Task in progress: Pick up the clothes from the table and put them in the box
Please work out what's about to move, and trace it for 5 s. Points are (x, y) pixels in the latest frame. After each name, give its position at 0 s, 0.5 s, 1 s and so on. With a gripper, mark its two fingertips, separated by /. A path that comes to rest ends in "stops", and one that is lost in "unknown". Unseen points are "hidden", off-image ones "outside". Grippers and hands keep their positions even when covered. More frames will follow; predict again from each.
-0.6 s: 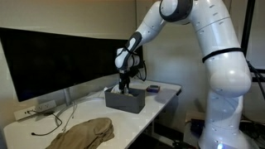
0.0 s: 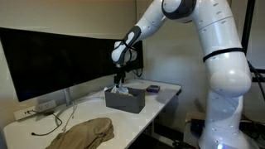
gripper: (123, 83)/(118, 88) (123, 85)/(118, 90) (125, 89)/(121, 93) (126, 92)/(121, 96) (124, 96)/(122, 99) (123, 98)/(123, 98) (124, 96)/(124, 97) (122, 83)/(121, 83) (116, 72)/(116, 73) (120, 77)/(117, 79) (122, 82)/(117, 86)

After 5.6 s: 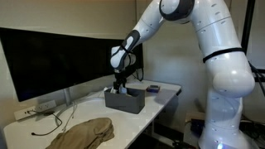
white cloth: (120, 95) (119, 96) (118, 97) (117, 97) (117, 95) (112, 85) (100, 71) (86, 70) (77, 78) (96, 134) (97, 133)
gripper: (124, 88)/(118, 93) (126, 93)/(120, 99) (123, 99)/(120, 102) (122, 100)/(121, 101) (119, 93)/(118, 94) (113, 77)/(112, 77) (102, 58)/(101, 58) (89, 53)/(88, 54) (83, 56)/(82, 56) (94, 58)/(92, 59) (108, 63)/(105, 65)

